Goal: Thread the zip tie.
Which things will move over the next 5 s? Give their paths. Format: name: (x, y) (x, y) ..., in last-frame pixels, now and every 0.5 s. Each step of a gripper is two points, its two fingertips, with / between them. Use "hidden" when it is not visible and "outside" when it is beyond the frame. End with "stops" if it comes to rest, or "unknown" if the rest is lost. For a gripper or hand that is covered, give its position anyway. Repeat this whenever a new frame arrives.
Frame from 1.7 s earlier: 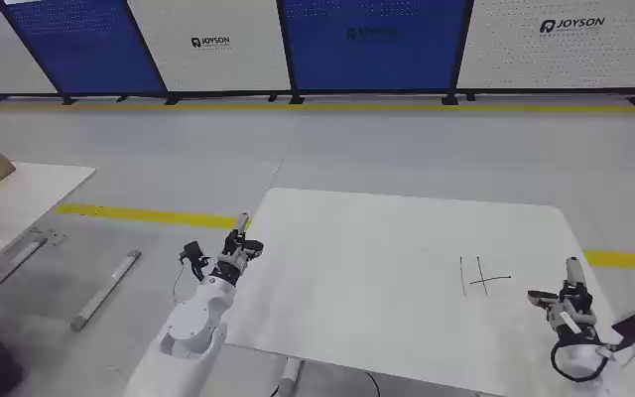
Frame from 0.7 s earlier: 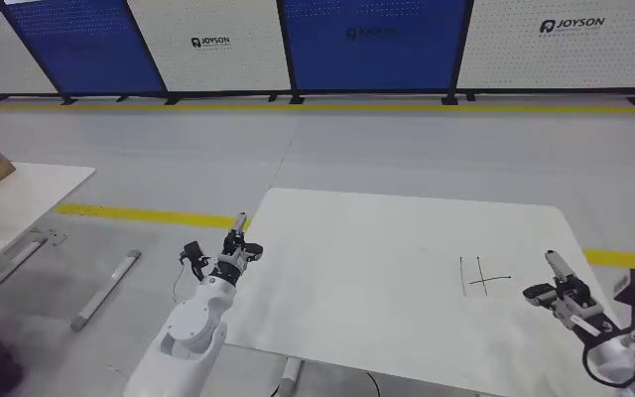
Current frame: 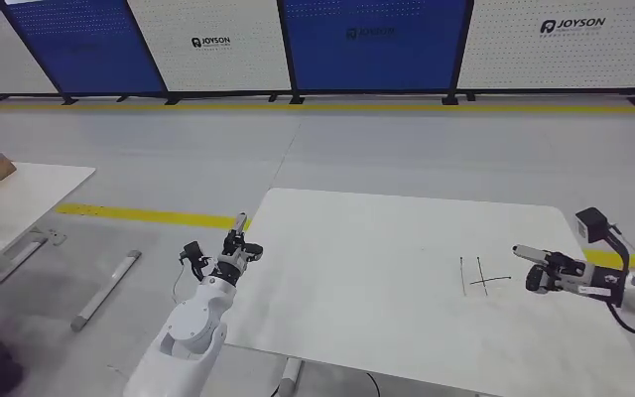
robot's right gripper: (516, 248)/(526, 278) (516, 242)/(527, 275) (538, 218)/(537, 256) (528, 216)/(533, 267) (514, 226)/(527, 275) (525, 262)/(537, 289) (518, 284)/(527, 300) (522, 267)/(528, 296) (500, 260)/(520, 290) (498, 259)/(519, 290) (488, 260)/(516, 288)

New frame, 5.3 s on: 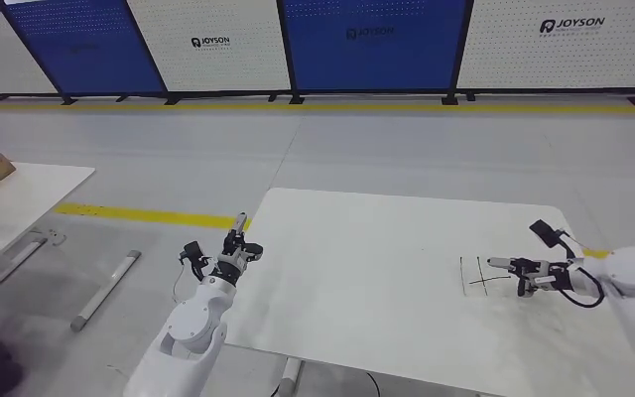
black zip tie: (490, 280) (490, 280) (490, 280) (490, 280) (492, 278) (494, 276) (491, 273) (468, 268) (446, 262) (437, 260) (437, 260)
robot's left gripper: (255, 245)/(242, 212) (255, 245)/(242, 212) (255, 245)/(242, 212) (255, 245)/(242, 212) (255, 245)/(242, 212) (255, 245)/(242, 212) (255, 245)/(242, 212) (255, 245)/(242, 212) (255, 245)/(242, 212) (256, 245)/(243, 211) (306, 275)/(308, 240)
robot's right gripper: (488, 261)/(516, 288) (496, 259)/(521, 287) (500, 265)/(513, 283) (501, 269)/(509, 280) (501, 271)/(506, 279) (503, 275)/(503, 275) (508, 263)/(508, 264) (508, 266)/(508, 266) (455, 252)/(455, 252) stops

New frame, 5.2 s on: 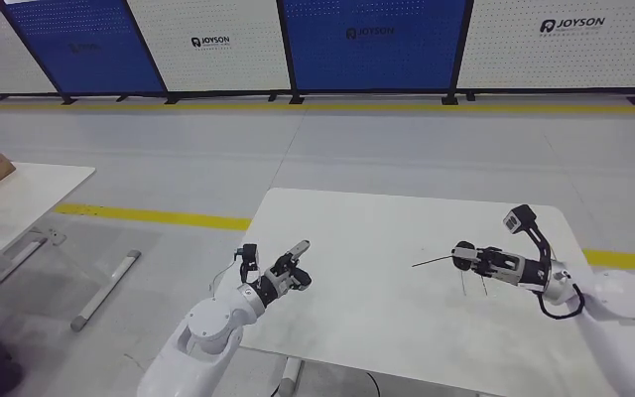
black zip tie: (437, 260) (420, 251) (401, 252) (380, 260) (377, 258) (374, 258) (371, 257) stops
robot's left gripper: (306, 274)/(307, 240) (331, 297)/(352, 273) (337, 298)/(359, 275) (358, 285)/(368, 263) (361, 282)/(366, 256) (364, 269)/(359, 236) (373, 259)/(365, 225) (372, 267)/(369, 236) (378, 261)/(375, 244) (378, 254)/(378, 254) (377, 255)/(376, 246)
robot's right gripper: (450, 251)/(450, 251) (430, 242)/(430, 242) (427, 242)/(427, 243) (395, 254)/(395, 254) (392, 252)/(392, 252) (385, 252)/(385, 252) stops

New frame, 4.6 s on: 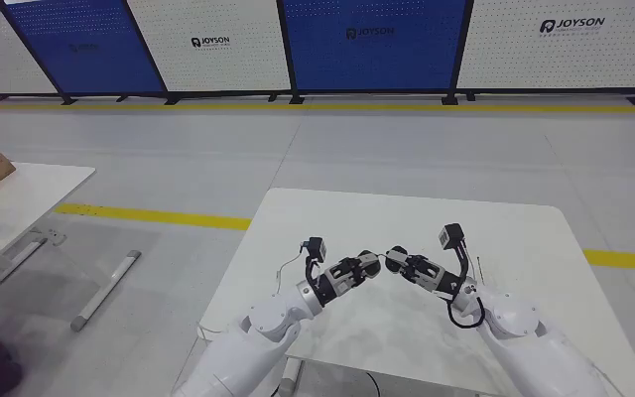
black zip tie: (369, 256) (369, 256) (369, 255) (368, 254) (358, 250) (351, 254) (344, 250) (348, 251) (356, 258) (358, 263) (350, 264)
robot's left gripper: (378, 254)/(378, 254) (376, 258)/(374, 243) (376, 252)/(376, 250) (376, 251)/(376, 250) (367, 246)/(367, 246) (369, 253)/(369, 253) (349, 242)/(349, 242) (362, 250)/(362, 250) (364, 249)/(364, 249) (368, 259)/(368, 259) (363, 262)/(363, 262)
robot's right gripper: (385, 252)/(385, 253) (385, 252)/(385, 253) (385, 252)/(385, 253) (386, 250)/(384, 258) (440, 238)/(426, 262) (446, 238)/(429, 262) stops

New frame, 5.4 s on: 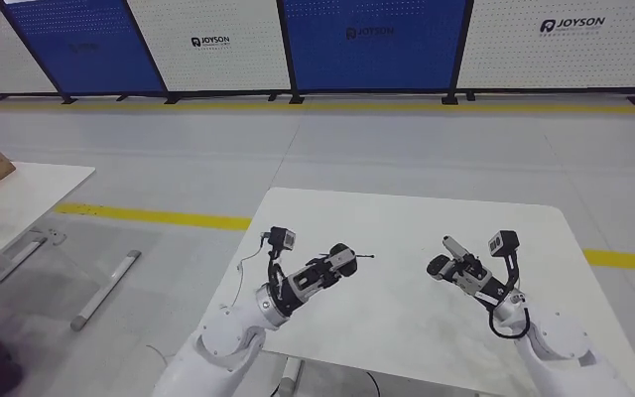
black zip tie: (346, 255) (330, 266) (347, 270) (361, 275) (374, 282) (377, 280) (378, 276) (379, 271) stops
robot's left gripper: (355, 251)/(355, 251) (339, 261)/(339, 261) (362, 268)/(362, 268) (362, 268)/(362, 267) (386, 276)/(386, 276) (385, 279)/(385, 279) (388, 268)/(388, 268) stops
robot's right gripper: (446, 238)/(429, 262) (446, 238)/(429, 262) (446, 238)/(429, 262) (446, 238)/(429, 262) (446, 238)/(429, 262) (446, 238)/(429, 262) (446, 238)/(429, 262) (448, 234)/(435, 254) (465, 238)/(476, 260) (459, 241)/(474, 260) (460, 251)/(507, 254)

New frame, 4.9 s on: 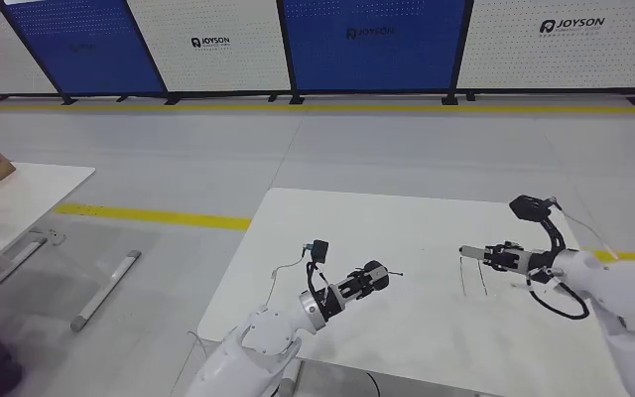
robot's right gripper: (460, 250)/(501, 255) (449, 249)/(495, 251) (447, 259)/(499, 258) (451, 263)/(506, 264) (451, 262)/(507, 264) (455, 265)/(511, 268) (456, 267)/(509, 268) (464, 273)/(491, 274) (472, 275)/(488, 276) (471, 275)/(489, 278) (465, 263)/(485, 265)

